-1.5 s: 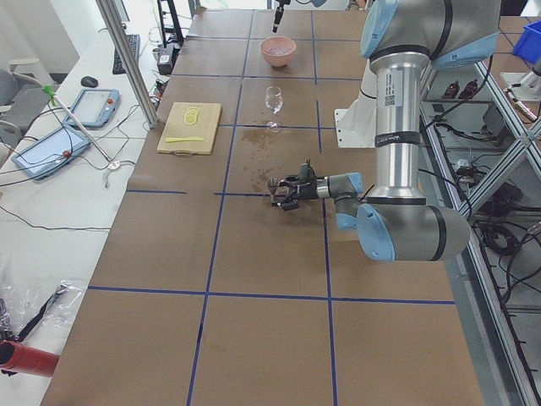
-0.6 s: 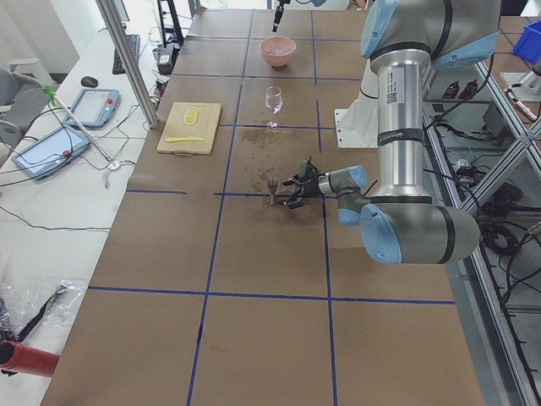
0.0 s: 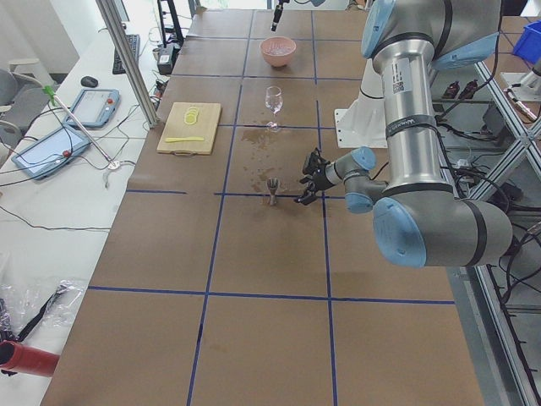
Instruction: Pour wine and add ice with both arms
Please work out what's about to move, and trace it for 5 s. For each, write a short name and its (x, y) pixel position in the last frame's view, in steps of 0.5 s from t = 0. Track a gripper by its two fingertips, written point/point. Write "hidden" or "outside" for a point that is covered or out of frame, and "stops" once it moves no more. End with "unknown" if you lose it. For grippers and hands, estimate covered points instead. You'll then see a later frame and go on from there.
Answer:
robot's left gripper: (297, 201)/(302, 183) (305, 203)/(311, 185) (315, 199)/(320, 181) (321, 200)/(326, 182) (328, 196)/(333, 179) (332, 188)/(335, 171) (328, 182)/(333, 165) (326, 176)/(331, 158) (326, 172)/(332, 154) stops
robot's right gripper: (273, 31)/(273, 31) (273, 35)/(273, 35) (275, 43)/(275, 43) (275, 56)/(275, 56) (277, 66)/(277, 66) (279, 76)/(279, 75) (277, 84)/(277, 83) stops

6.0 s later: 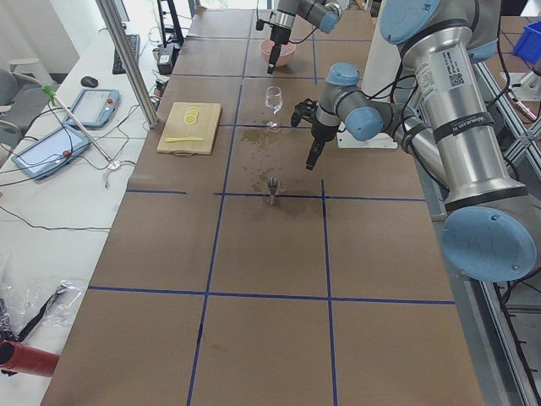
robot's left gripper: (310, 169)/(318, 152) (282, 161)/(293, 146) (249, 173)/(262, 156) (222, 199)/(233, 176) (216, 232)/(224, 206) (217, 256)/(224, 228) (218, 274)/(225, 245) (227, 291)/(233, 261) (242, 303)/(245, 273) (245, 303)/(248, 272) (242, 300)/(244, 269)
robot's right gripper: (269, 74)/(271, 71) (255, 54)/(258, 50) (249, 41)/(250, 34) (248, 29)/(247, 20) (248, 17)/(247, 9) (251, 8)/(249, 1) (253, 7)/(252, 0) (255, 10)/(254, 4) (258, 9)/(258, 3) (260, 7)/(260, 1) (257, 4)/outside

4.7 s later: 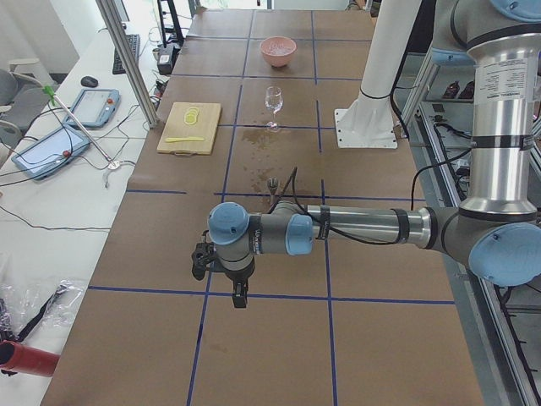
robot's left gripper: (244, 301)/(246, 271) (240, 298)/(243, 268) (238, 297)/(242, 267) (238, 297)/(242, 267) (239, 297)/(242, 267) (238, 297)/(242, 267) (238, 296)/(241, 266) (235, 293)/(239, 263) stops

